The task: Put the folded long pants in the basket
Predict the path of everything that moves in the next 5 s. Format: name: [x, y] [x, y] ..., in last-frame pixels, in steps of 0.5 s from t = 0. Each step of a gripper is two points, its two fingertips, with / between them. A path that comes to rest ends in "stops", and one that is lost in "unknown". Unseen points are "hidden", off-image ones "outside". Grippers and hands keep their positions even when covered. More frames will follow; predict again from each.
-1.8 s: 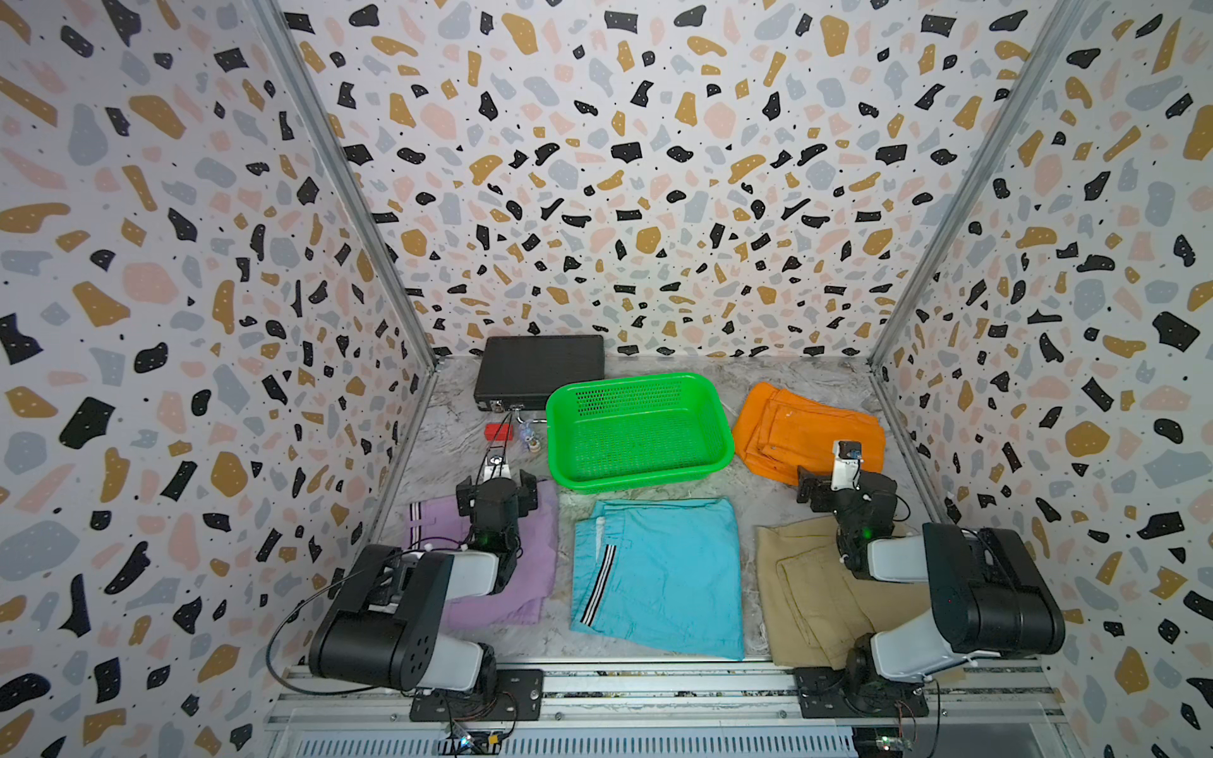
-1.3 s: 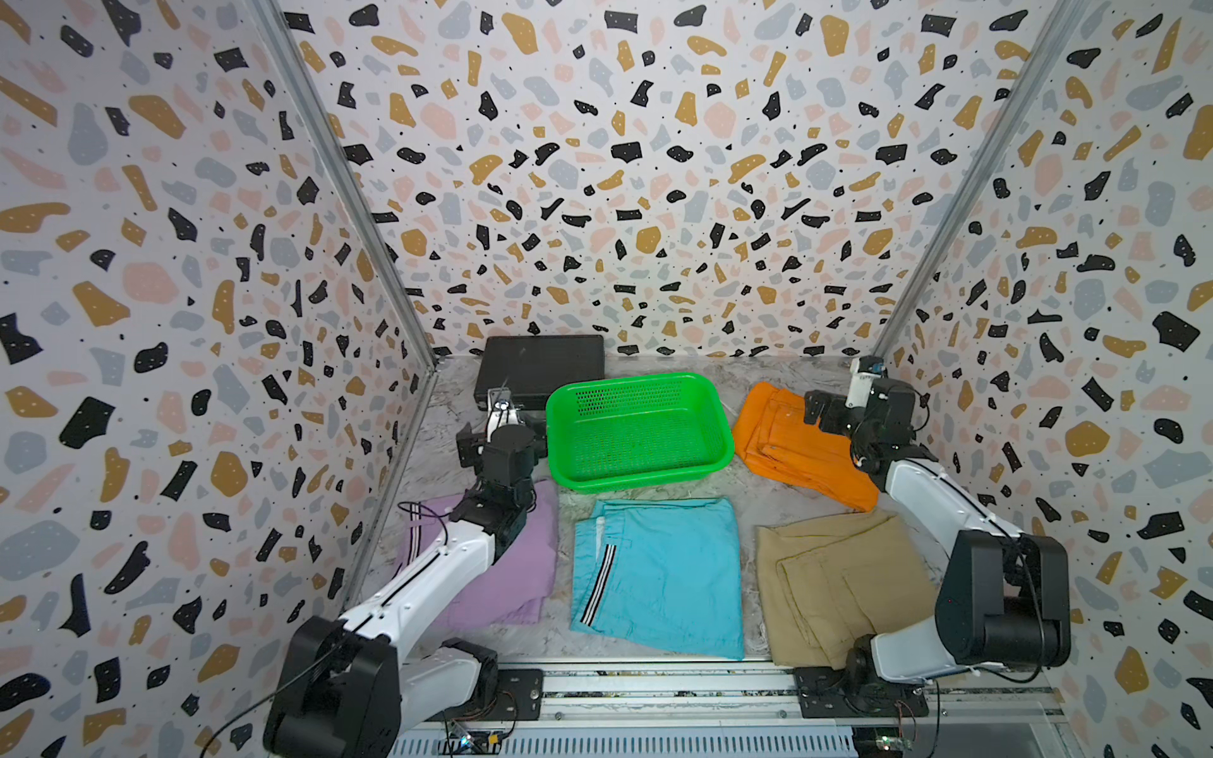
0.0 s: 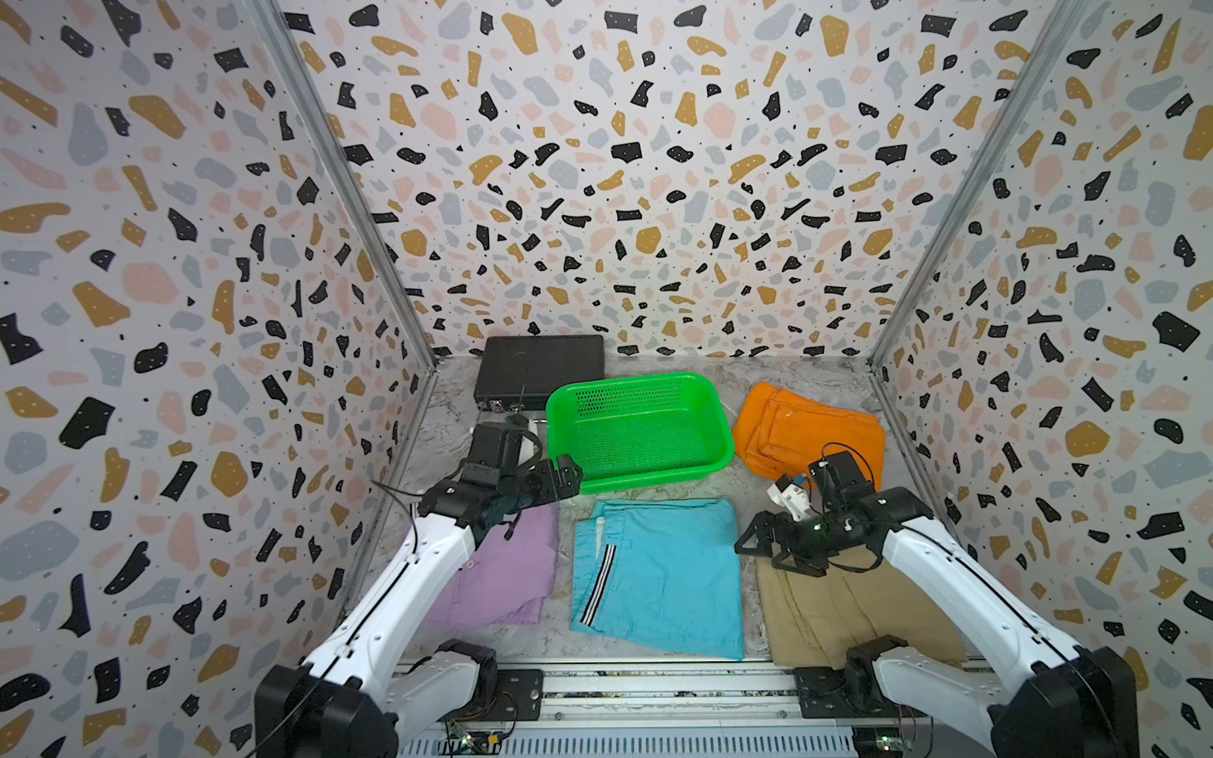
teal folded pants: [661, 576] [661, 576] [665, 575] [669, 569] [670, 562] [671, 555] [668, 519] [657, 452] [650, 423] [643, 428] [641, 434]
left gripper: [563, 493]/[578, 468] [551, 549]/[594, 522] [539, 586]/[604, 550] [551, 586]/[609, 553] [575, 569]/[612, 547] [598, 552]/[615, 541] [604, 515]/[611, 510] [597, 453]/[605, 448] [593, 423]/[601, 418] [591, 435]/[599, 429] [588, 442]/[602, 435]
right gripper: [735, 548]/[796, 568] [719, 553]/[764, 571] [715, 548]/[743, 554] [723, 544]/[732, 546] [725, 535]/[733, 538] [727, 525]/[735, 529] [719, 488]/[727, 491] [693, 420]/[701, 422] [684, 393]/[691, 395] [674, 407]/[681, 410] [674, 415]/[693, 418]

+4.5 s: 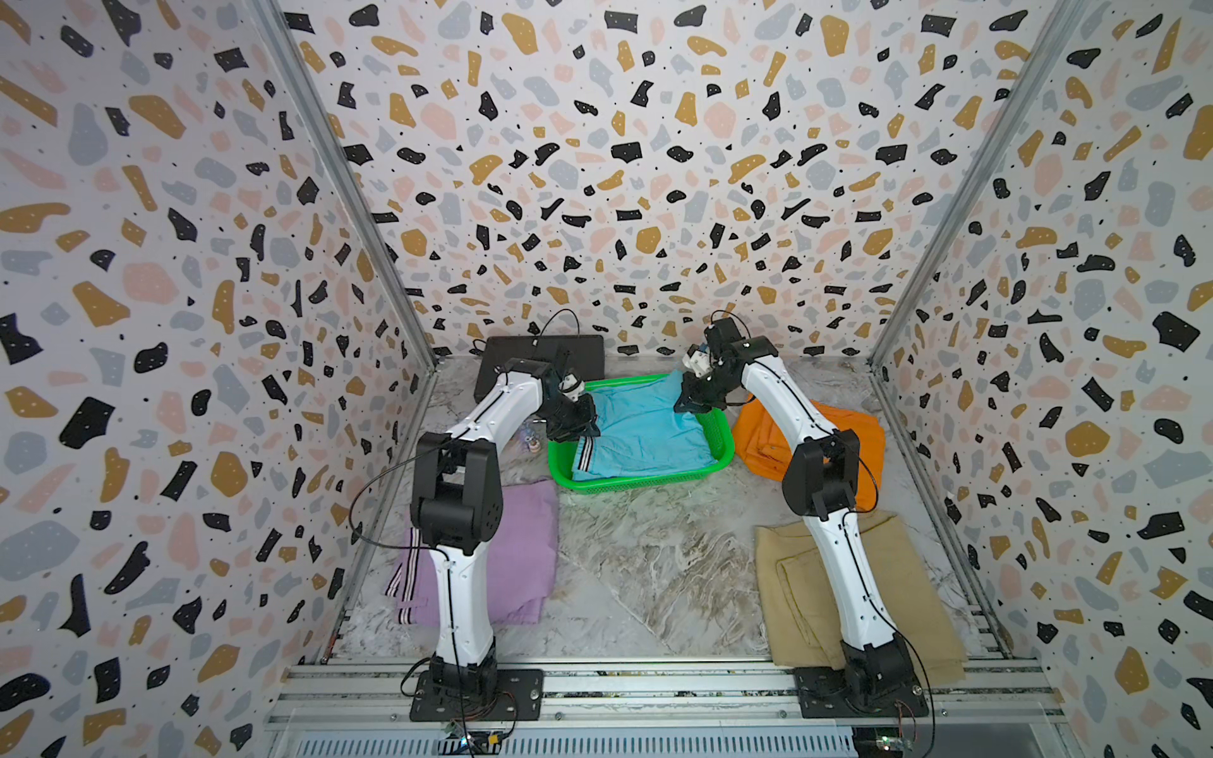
purple folded pants: [478, 557] [478, 557] [478, 557] [478, 557] [478, 557] [488, 560] [512, 569] [618, 587] [662, 585] [663, 583] [656, 576]
left gripper: [591, 436]/[599, 430] [587, 440]/[602, 432] [565, 429]/[595, 413] [547, 481]/[587, 457] [500, 523]/[526, 502] [487, 547]/[508, 528] [485, 570]/[506, 551] [489, 585]/[523, 561] [491, 621]/[554, 568] [518, 625]/[575, 567] [557, 593]/[612, 550]
right gripper: [673, 407]/[680, 411] [674, 413]/[694, 416] [672, 404]/[707, 411] [640, 473]/[677, 474] [573, 542]/[613, 536] [562, 574]/[593, 569] [585, 577]/[598, 577] [688, 585]/[697, 585] [731, 583]/[741, 583] [729, 581]/[738, 581] [716, 565]/[726, 566]

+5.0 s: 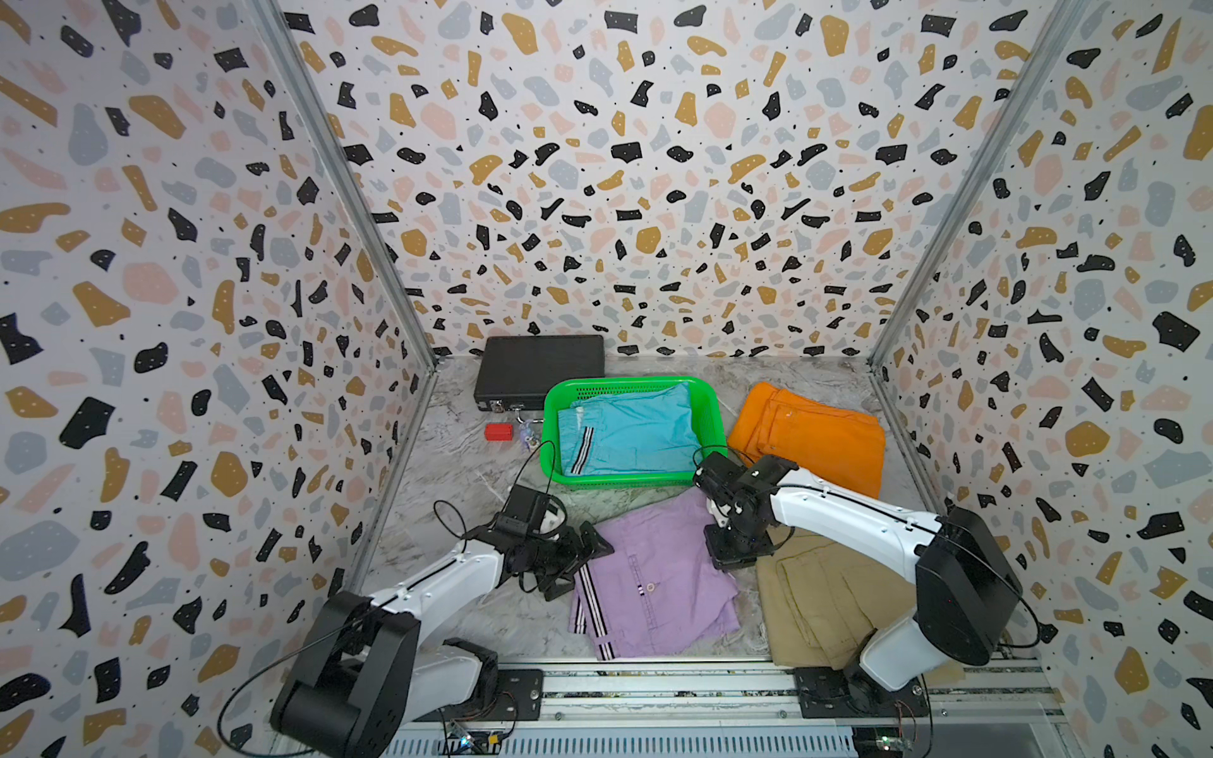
purple folded pants: [656, 576] [658, 572] [645, 548] [636, 486] [630, 439] [633, 424] stops
left gripper: [553, 595]/[612, 550] [603, 567]/[610, 559] [586, 543]/[594, 537] [583, 472]/[590, 466] [585, 422]/[591, 418] [590, 411]/[597, 406] [588, 409]/[600, 404] [574, 409]/[589, 404] [586, 449]/[603, 440] [586, 457]/[603, 447] [580, 391]/[594, 382]
right gripper: [716, 565]/[726, 567] [713, 563]/[722, 565] [710, 539]/[720, 541] [703, 486]/[713, 488] [687, 433]/[695, 435] [685, 420]/[693, 422] [685, 430]/[696, 432] [696, 421]/[709, 424] [671, 457]/[690, 459] [675, 466]/[694, 468] [680, 390]/[699, 394]

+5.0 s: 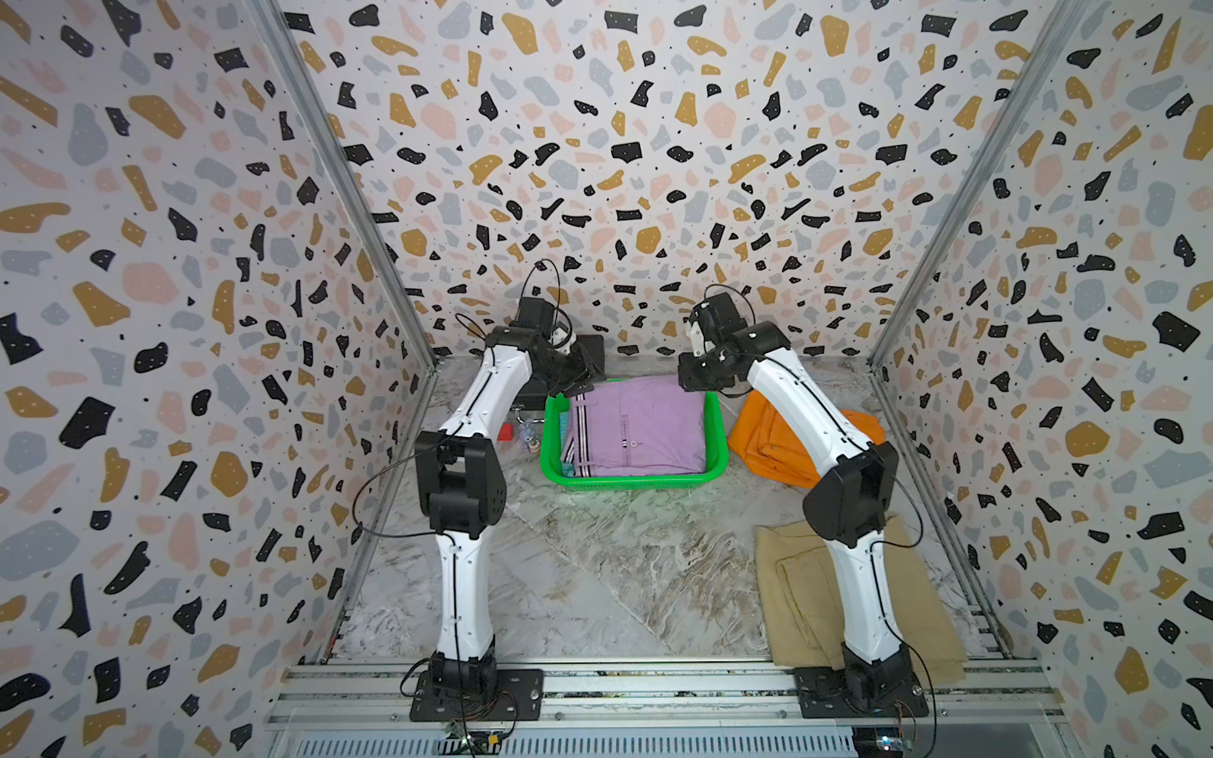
khaki folded pants: [853, 595] [853, 595] [853, 595] [853, 595] [853, 595] [855, 595] [805, 590] [695, 579] [672, 585] [673, 582] [676, 576]
left gripper: [580, 387]/[593, 377] [591, 415]/[608, 404] [567, 435]/[597, 412] [570, 565]/[634, 529] [641, 583]/[710, 558] [731, 586]/[773, 572] [726, 589]/[742, 583] [616, 589]/[629, 585] [591, 595]/[602, 589] [591, 584]/[604, 582] [593, 577]/[606, 574]
right gripper: [680, 385]/[699, 388] [675, 424]/[692, 428] [695, 416]/[720, 420] [744, 450]/[784, 461] [771, 455]/[814, 466] [779, 462]/[821, 474] [780, 482]/[823, 493] [774, 517]/[819, 527] [727, 548]/[782, 561] [710, 551]/[752, 563] [726, 551]/[739, 553]

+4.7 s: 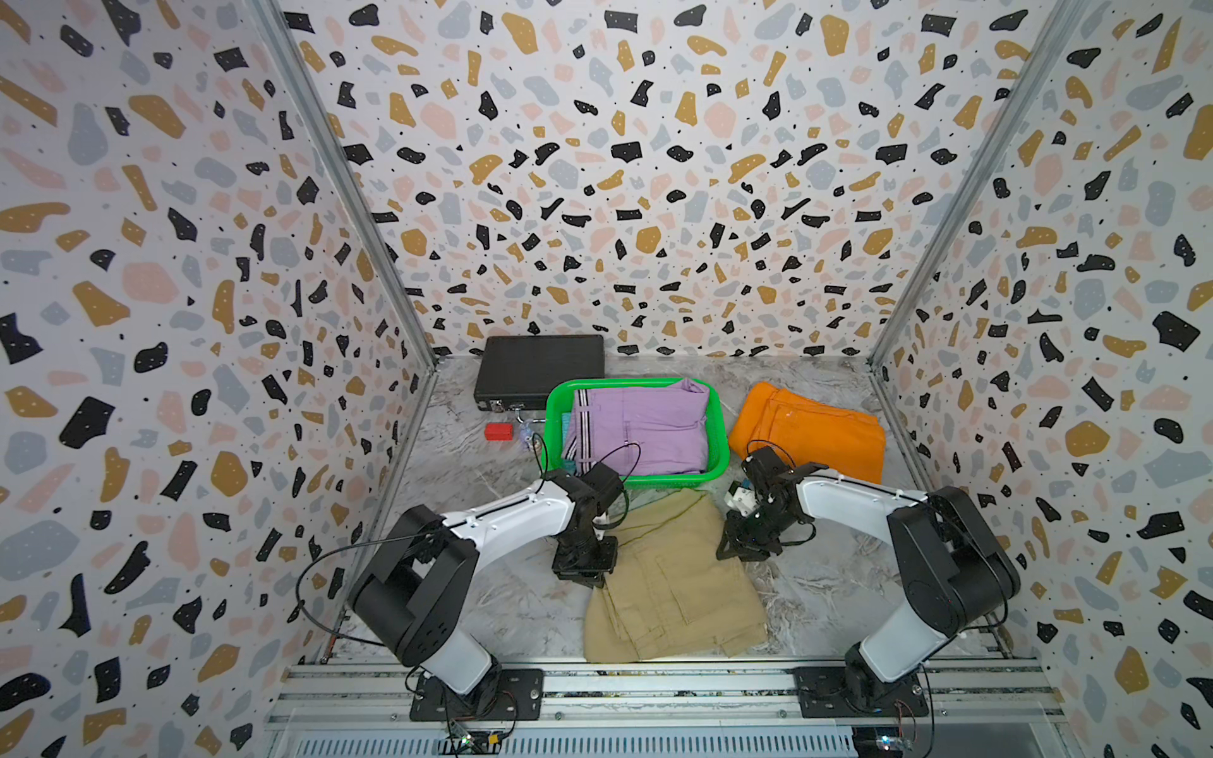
khaki folded pants: [673, 582] [679, 570] [671, 517] [661, 464] [643, 424] stops
left gripper: [591, 584]/[605, 580] [595, 570]/[606, 568] [589, 515]/[599, 512] [583, 459]/[593, 456] [580, 417]/[589, 413] [578, 422]/[588, 418] [576, 436]/[589, 429] [574, 449]/[593, 438] [580, 463]/[602, 454] [582, 472]/[604, 463] [578, 426]/[596, 416]
right gripper: [718, 555]/[734, 557] [734, 548]/[743, 550] [731, 497]/[741, 500] [721, 446]/[730, 450] [685, 406]/[695, 410] [683, 420]/[693, 423] [688, 434]/[702, 438] [690, 445]/[711, 449] [682, 462]/[704, 466] [683, 471]/[704, 475] [684, 427]/[704, 431]

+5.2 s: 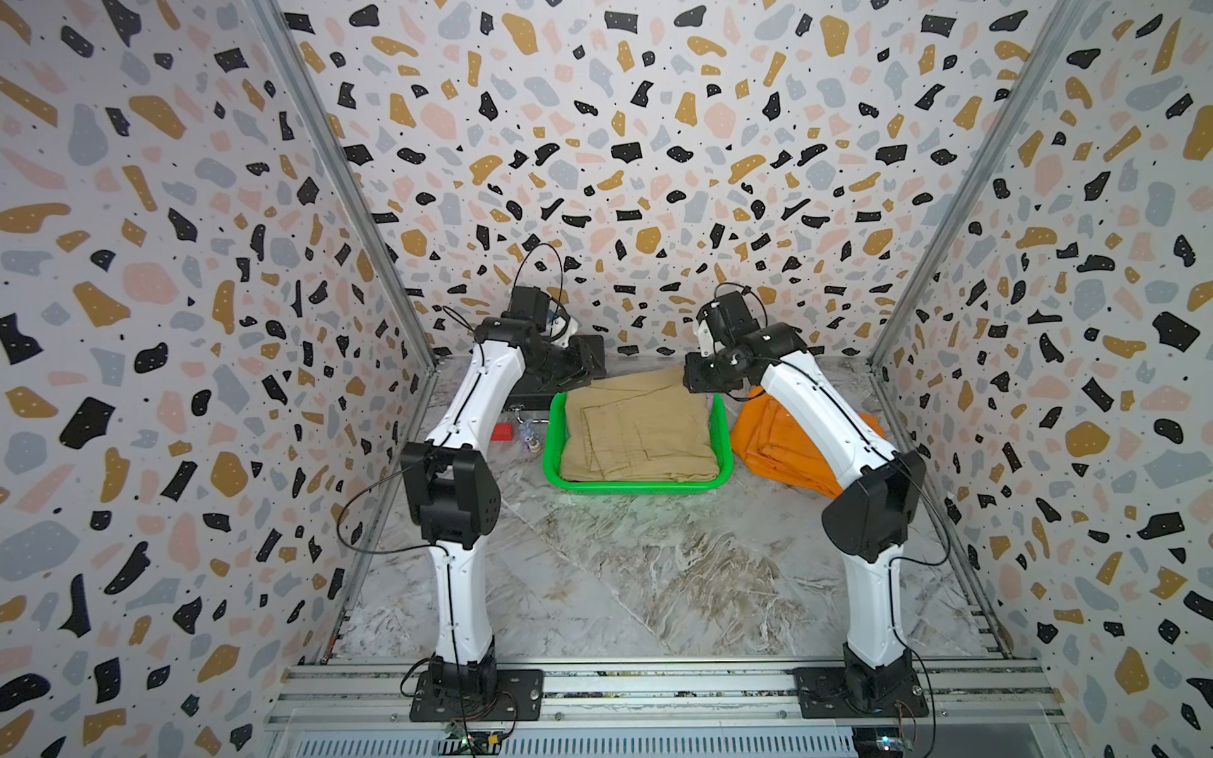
orange folded pants: [809, 443] [809, 443] [809, 443] [809, 443] [809, 443] [808, 448] [807, 476] [806, 561] [766, 572] [753, 575] [754, 574]
left gripper: [574, 385]/[589, 373] [588, 411]/[607, 404] [589, 411]/[608, 404] [552, 398]/[582, 377] [534, 529]/[580, 500] [516, 556]/[581, 511] [521, 563]/[589, 518] [542, 578]/[616, 542] [579, 585]/[649, 552] [627, 583]/[672, 562] [669, 578]/[686, 570]
right gripper: [684, 387]/[703, 390] [673, 425]/[692, 429] [679, 436]/[697, 438] [779, 409]/[823, 434] [806, 476]/[838, 540] [809, 469]/[834, 511] [818, 504]/[834, 520] [828, 595]/[843, 606] [786, 608]/[808, 622] [768, 590]/[797, 610] [764, 563]/[798, 589]

